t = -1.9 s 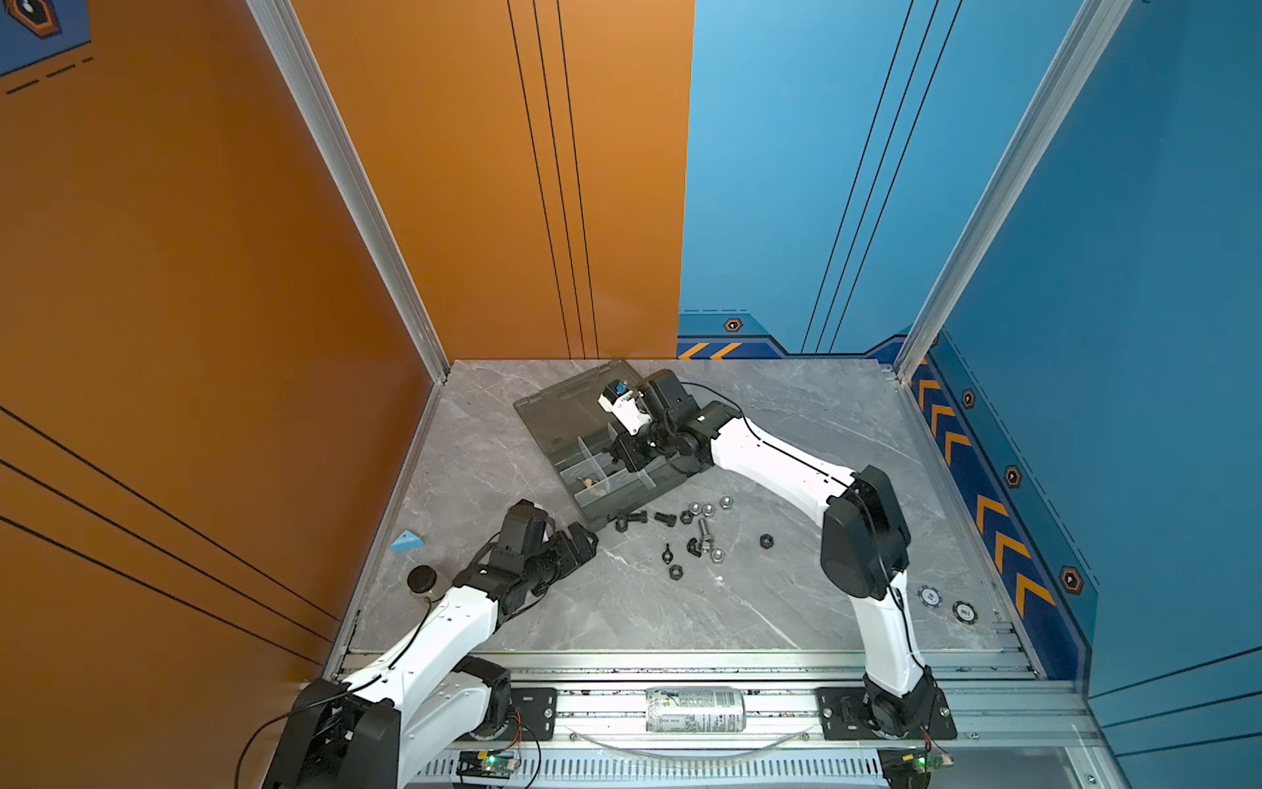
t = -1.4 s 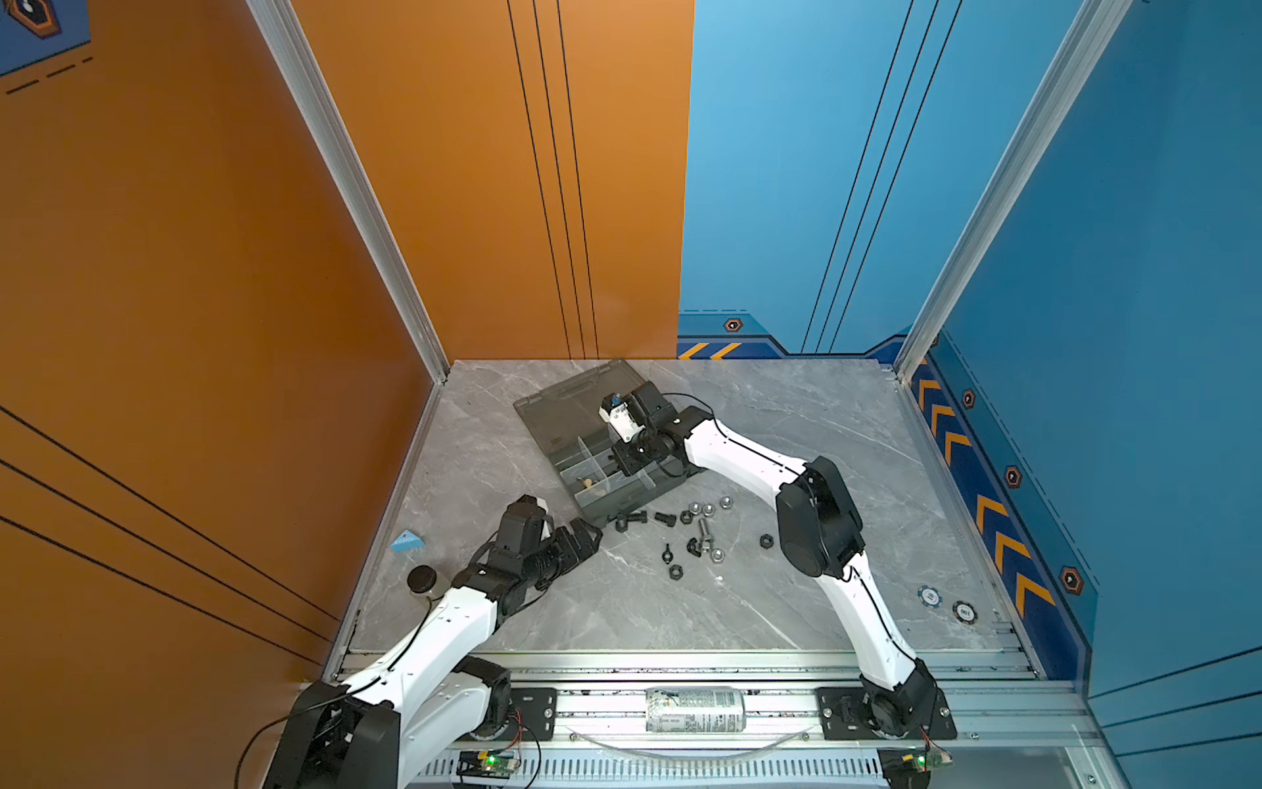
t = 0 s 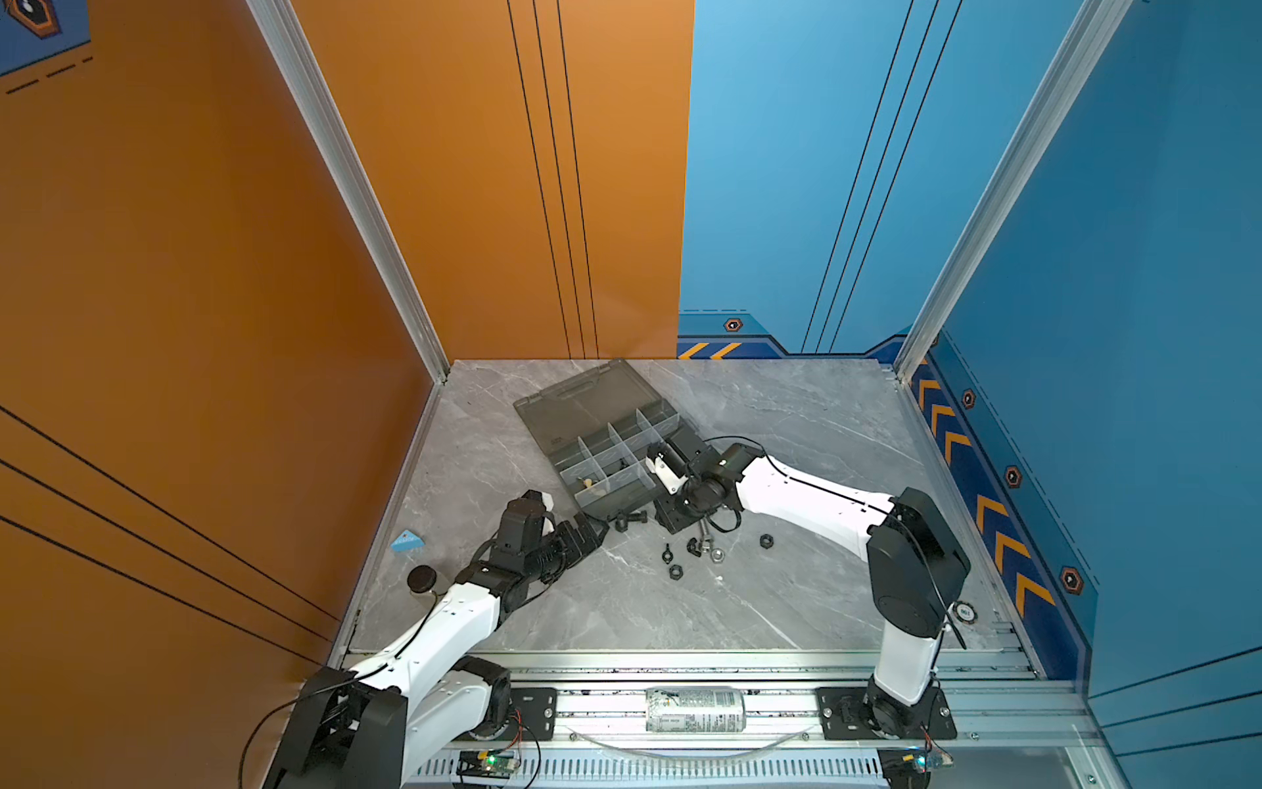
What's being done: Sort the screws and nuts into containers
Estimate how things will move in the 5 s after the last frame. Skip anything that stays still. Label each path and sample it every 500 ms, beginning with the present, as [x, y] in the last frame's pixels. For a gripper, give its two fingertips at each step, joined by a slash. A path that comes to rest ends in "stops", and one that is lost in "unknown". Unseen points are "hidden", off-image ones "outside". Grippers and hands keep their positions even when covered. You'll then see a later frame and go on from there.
small black screw: [666, 552] [666, 552] [666, 552] [666, 552] [665, 551] [663, 546] hidden hidden hidden hidden [611, 469]
robot's right gripper: [660, 521]/[679, 511] [661, 539]/[682, 532] [656, 545]/[674, 541] [660, 551]/[671, 548] [664, 550]/[668, 548] [660, 543]/[661, 543] [622, 459]/[623, 459] [618, 452]/[619, 452] [618, 452]/[620, 452] [612, 454]/[625, 449] [650, 454]/[671, 448]

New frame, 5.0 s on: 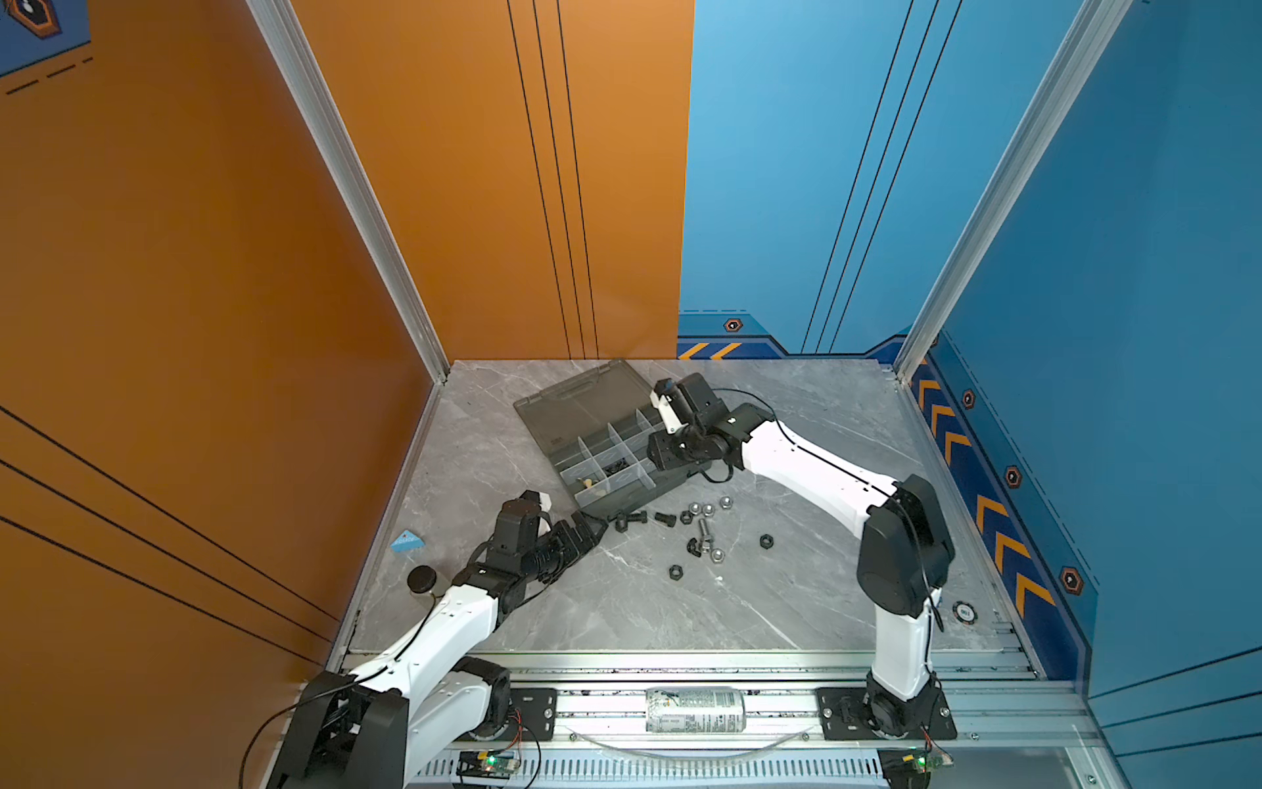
robot's right gripper: [650, 454]/[671, 448] [692, 524]/[716, 522] [680, 537]/[703, 534] [676, 544]/[698, 542] [678, 547]/[698, 545] [681, 551]/[698, 549] [684, 552]/[696, 550] [687, 549]/[692, 548] [679, 535]/[681, 534] [627, 452]/[629, 451] [621, 456]/[622, 455]

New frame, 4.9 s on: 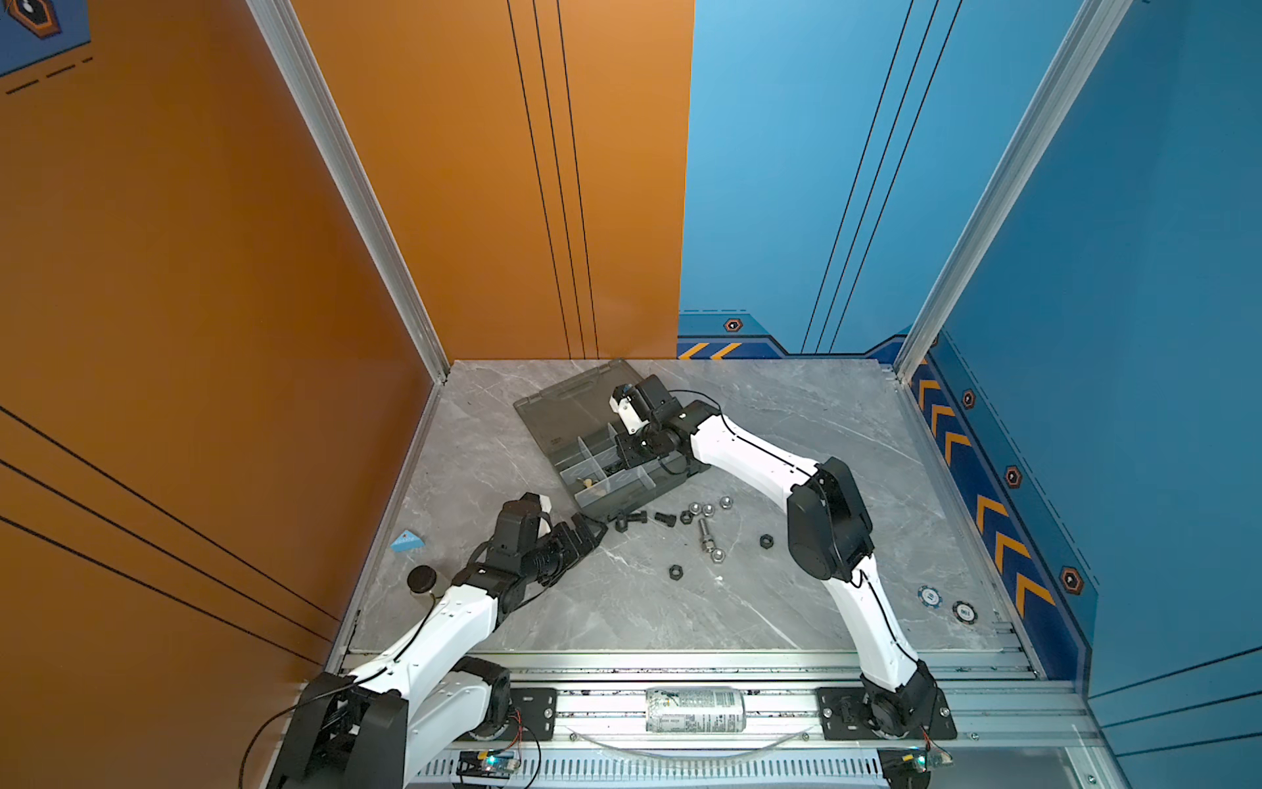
robot's right gripper: [621, 453]/[623, 452] [621, 460]/[624, 459] [621, 464]/[635, 457] [676, 471]/[695, 465] [725, 524]/[747, 520] [758, 527]/[782, 528] [755, 536]/[780, 537] [755, 540]/[775, 541] [760, 544]/[769, 544] [747, 523]/[756, 523] [684, 449]/[693, 448]

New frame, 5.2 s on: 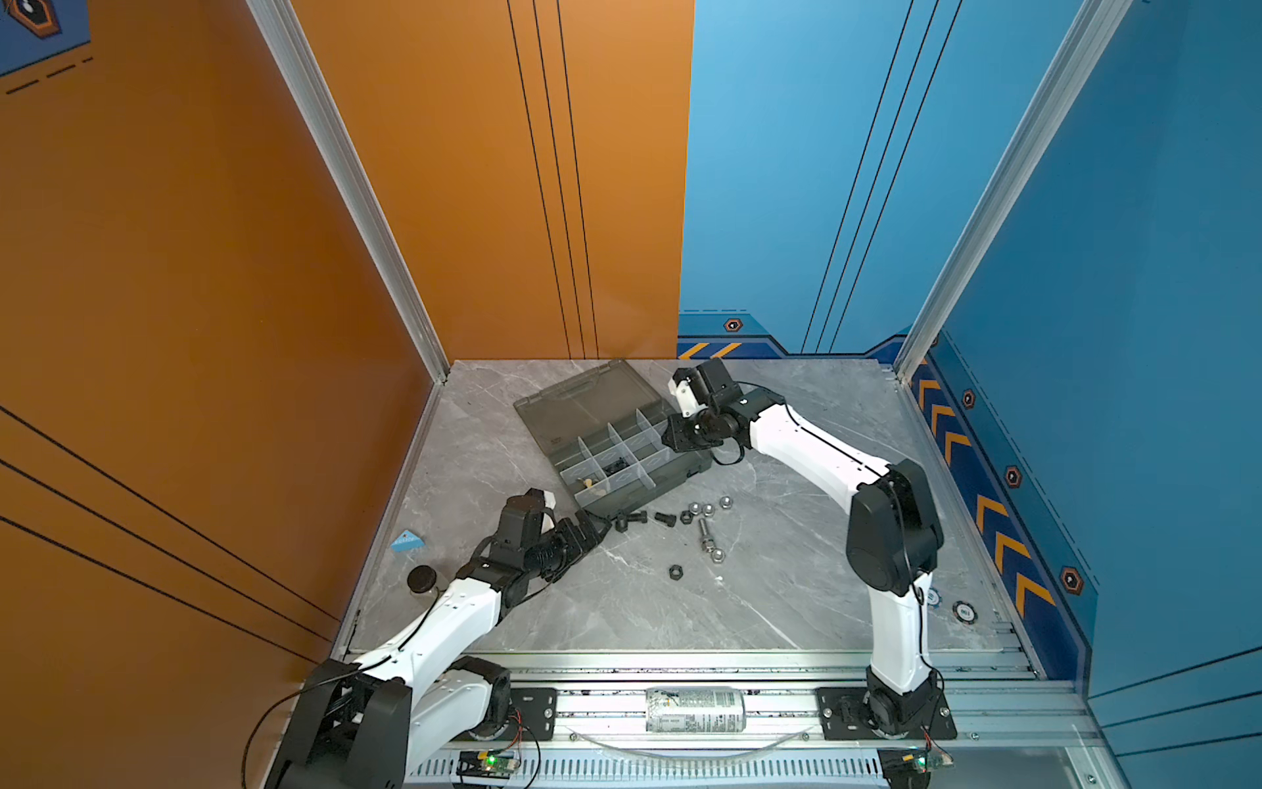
robot's right gripper: [664, 440]/[672, 439] [643, 446]/[651, 445] [643, 449]/[656, 446] [656, 448]/[674, 443] [681, 527]/[701, 521] [670, 572]/[691, 561] [668, 576]/[688, 567] [666, 576]/[684, 569] [671, 574]/[681, 570] [667, 547]/[676, 543] [650, 449]/[659, 445]

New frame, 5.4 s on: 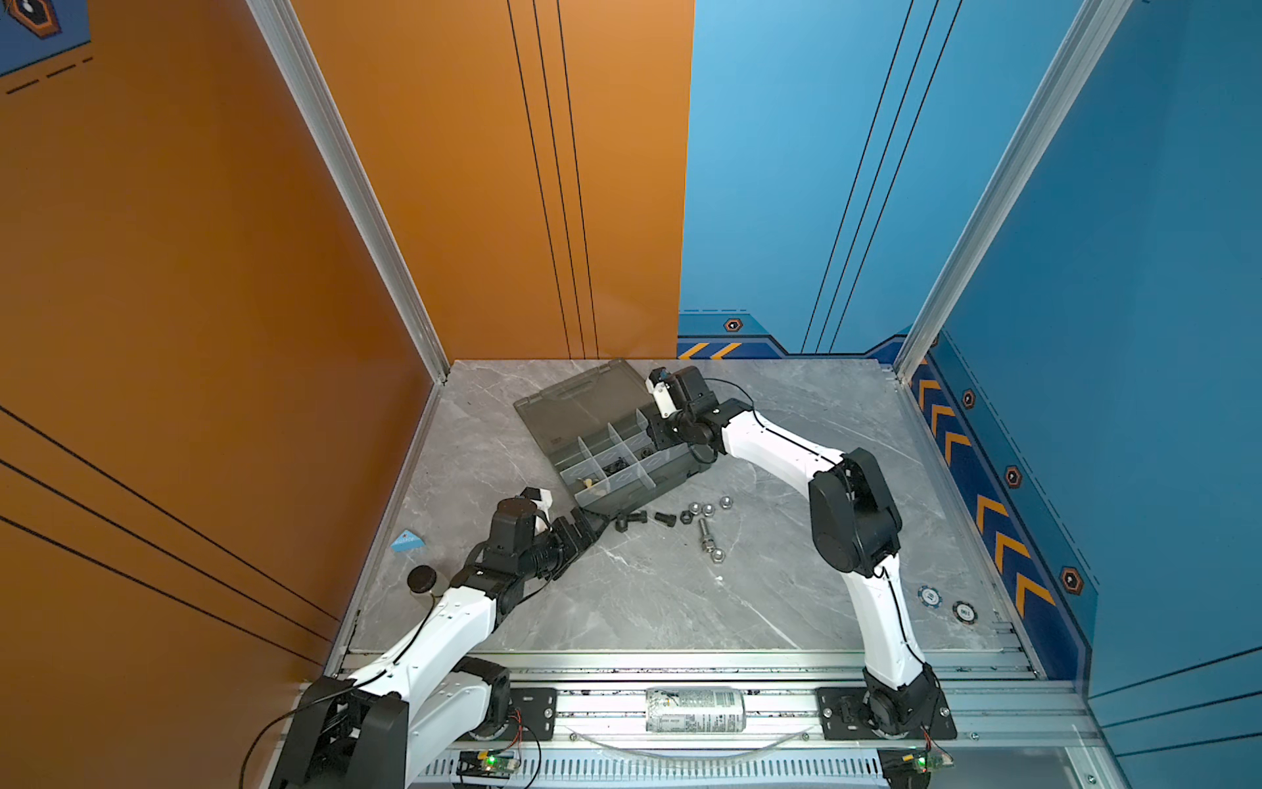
robot's right gripper: [648, 431]/[657, 428] [641, 436]/[652, 432] [641, 442]/[659, 435] [681, 482]/[700, 471] [677, 506]/[695, 496] [669, 506]/[682, 500] [670, 513]/[682, 508] [671, 516]/[681, 511] [674, 517]/[686, 511] stops

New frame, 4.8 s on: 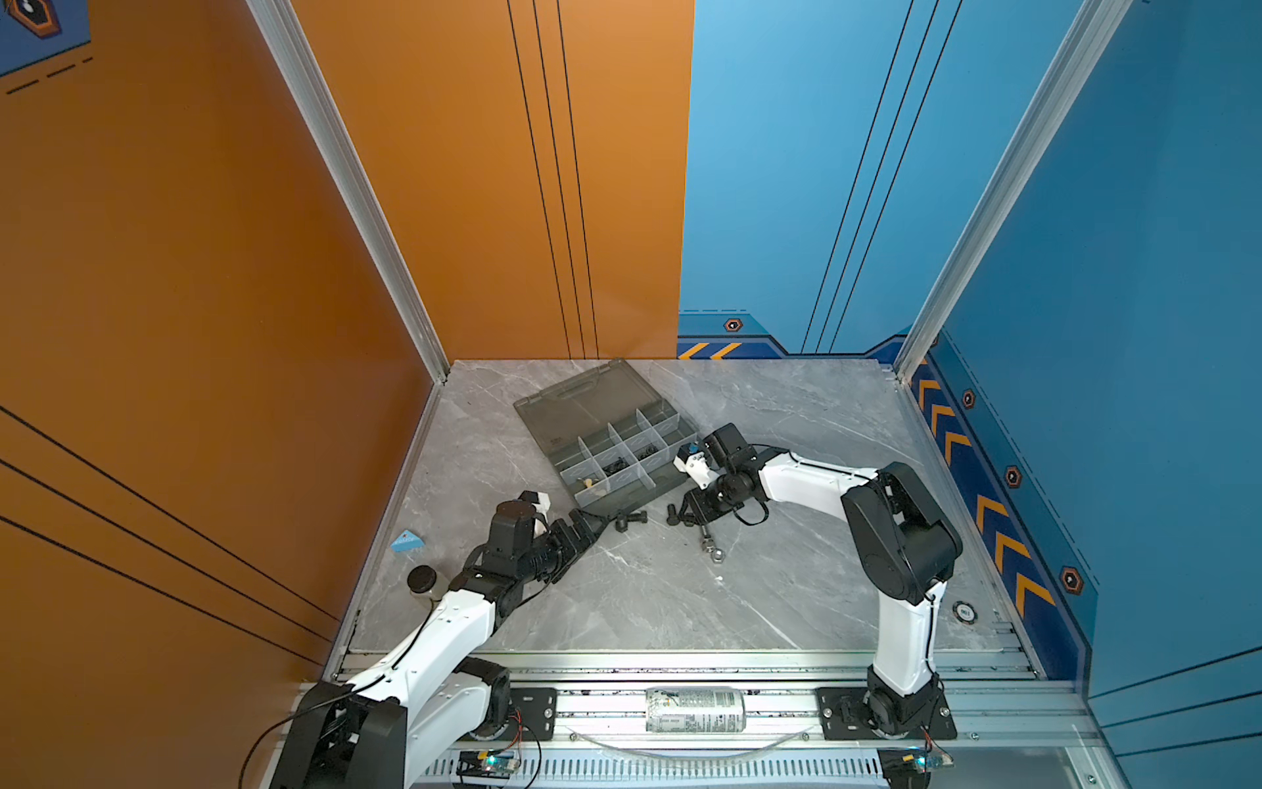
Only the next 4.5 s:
black nut: [688, 519] hidden hidden hidden hidden hidden hidden hidden [651, 450] [651, 450]
robot's right gripper: [681, 518]/[693, 512] [681, 522]/[693, 515] [685, 523]/[693, 518] [686, 523]/[695, 518] [671, 474]/[679, 470] [648, 442]/[656, 438] [647, 446]/[655, 442] [648, 447]/[659, 443] [649, 449]/[663, 442] [685, 457]/[703, 451]

